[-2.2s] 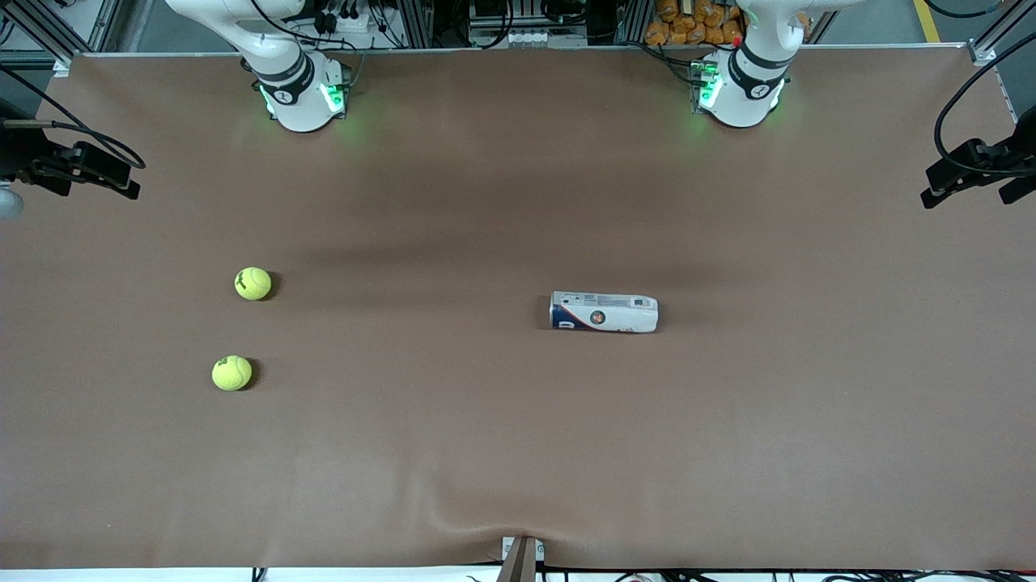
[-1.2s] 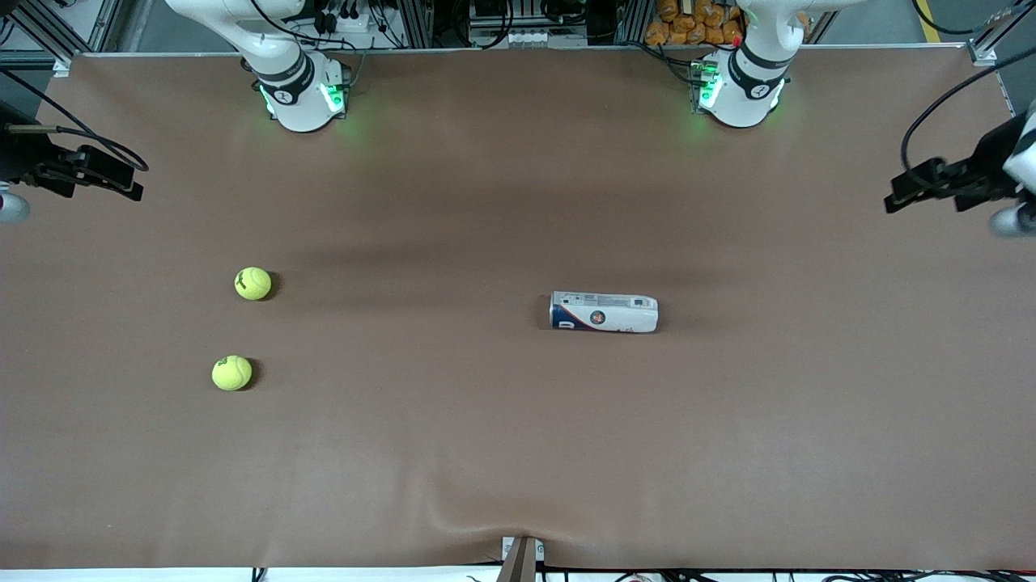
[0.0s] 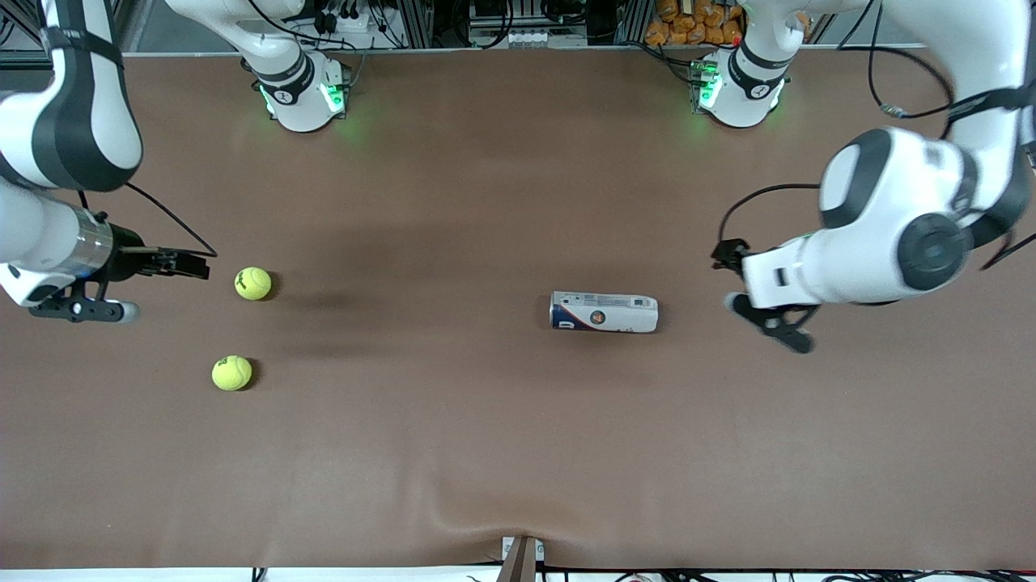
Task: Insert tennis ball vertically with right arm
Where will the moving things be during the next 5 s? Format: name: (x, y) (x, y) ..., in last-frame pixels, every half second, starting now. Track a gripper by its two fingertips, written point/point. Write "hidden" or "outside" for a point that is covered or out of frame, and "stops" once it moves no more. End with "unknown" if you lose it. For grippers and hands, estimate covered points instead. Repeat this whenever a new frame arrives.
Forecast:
white and blue tennis ball can: (604, 312) (604, 312) (604, 312) (604, 312) (597, 314) (596, 319) (580, 328) (553, 331) (524, 330) (496, 330) (463, 310)
robot's left gripper: (717, 265)/(762, 294) (641, 291)/(660, 335) (611, 293)/(616, 338) (614, 297)/(616, 340) (604, 295)/(604, 336) (606, 306)/(606, 334) (589, 310)/(591, 338) (559, 319)/(563, 351) (534, 328)/(536, 361) (498, 325)/(500, 357) (460, 302)/(462, 334)
robot's right gripper: (154, 270)/(205, 273) (175, 284)/(224, 285) (191, 291)/(238, 291) (194, 313)/(242, 313) (190, 347)/(238, 344) (192, 370)/(239, 366) (195, 377)/(241, 374) (200, 377)/(243, 376) (208, 375)/(250, 376) (216, 377)/(245, 377) (214, 383)/(245, 382)

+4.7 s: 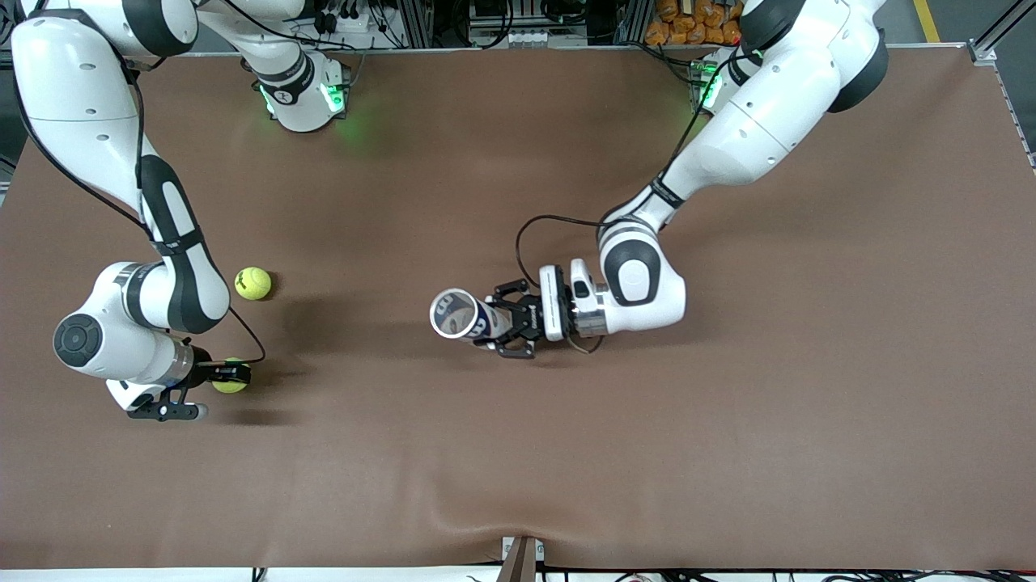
yellow tennis ball: (230, 375) (240, 370) (274, 337) (296, 298) (374, 267) (415, 259) (425, 268) (439, 296) stops
white and blue tennis ball can: (474, 318) (453, 302) (439, 294) stops
robot's left gripper: (471, 310)/(473, 342) (448, 294)/(450, 325) (435, 284)/(437, 314) stops
robot's right gripper: (216, 378)/(246, 379) (227, 372)/(259, 372) (260, 338)/(292, 343) (276, 298)/(308, 307) (367, 257)/(398, 273) (402, 251)/(430, 271) (412, 258)/(438, 279) (405, 254)/(442, 284) (386, 265)/(422, 295) (307, 282)/(347, 305) (228, 289)/(272, 300)

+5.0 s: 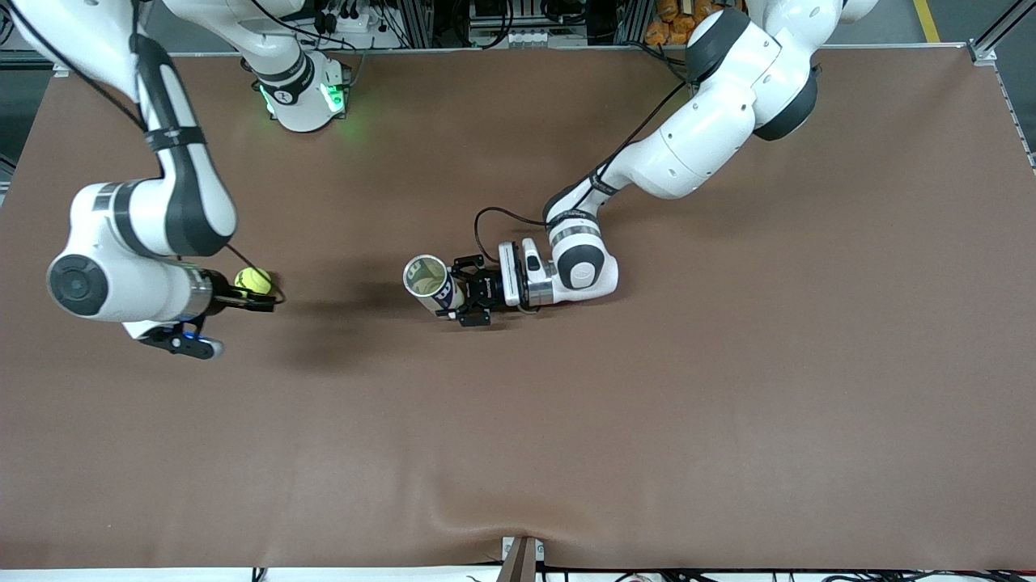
yellow tennis ball: (252, 283) (252, 283) (252, 283) (253, 284) (251, 289) (286, 283) (344, 270) (402, 257) (425, 260) (429, 273) (433, 285)
robot's right gripper: (226, 289)/(271, 300) (224, 287)/(268, 293) (222, 286)/(263, 290) (232, 282)/(272, 286) (241, 286)/(269, 290) (239, 288)/(270, 292) (302, 274)/(336, 280) (383, 251)/(416, 263) (415, 256)/(446, 271) (414, 262)/(445, 277) (403, 260)/(446, 283)

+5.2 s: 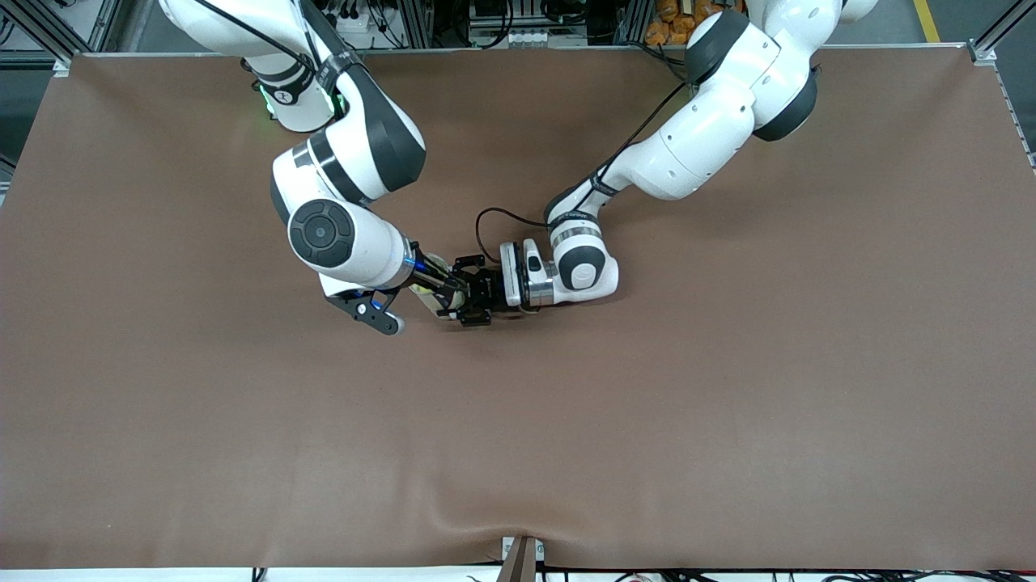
robot's left gripper: (433, 279)/(436, 313) (439, 278)/(443, 319) (445, 276)/(449, 317) (461, 269)/(466, 311) (495, 260)/(498, 302) (572, 281)/(570, 325) (656, 281)/(649, 327) (719, 275)/(715, 324) (734, 274)/(739, 323) (787, 258)/(809, 301) (856, 195)/(910, 221)
robot's right gripper: (403, 260)/(446, 283) (364, 279)/(408, 301) (298, 294)/(344, 309) (205, 288)/(256, 294) (123, 262)/(178, 256) (82, 221)/(147, 211) (71, 211)/(140, 201) stops

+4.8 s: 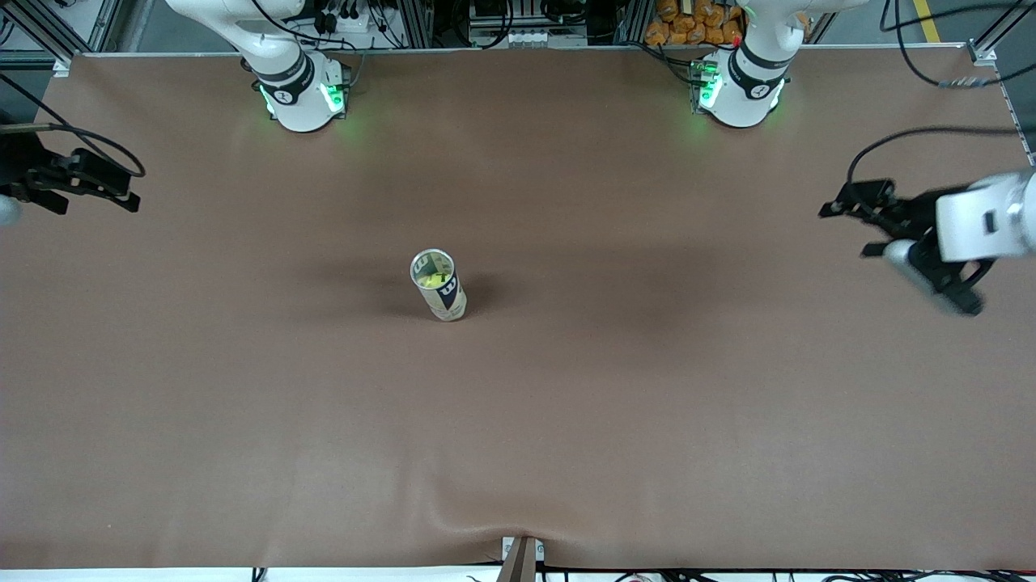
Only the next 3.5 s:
robot's left gripper: (822, 214)/(862, 249) (915, 158)/(987, 176) (934, 115)/(1011, 127) (925, 149)/(998, 153) (912, 158)/(987, 160) (911, 173)/(984, 174) stops

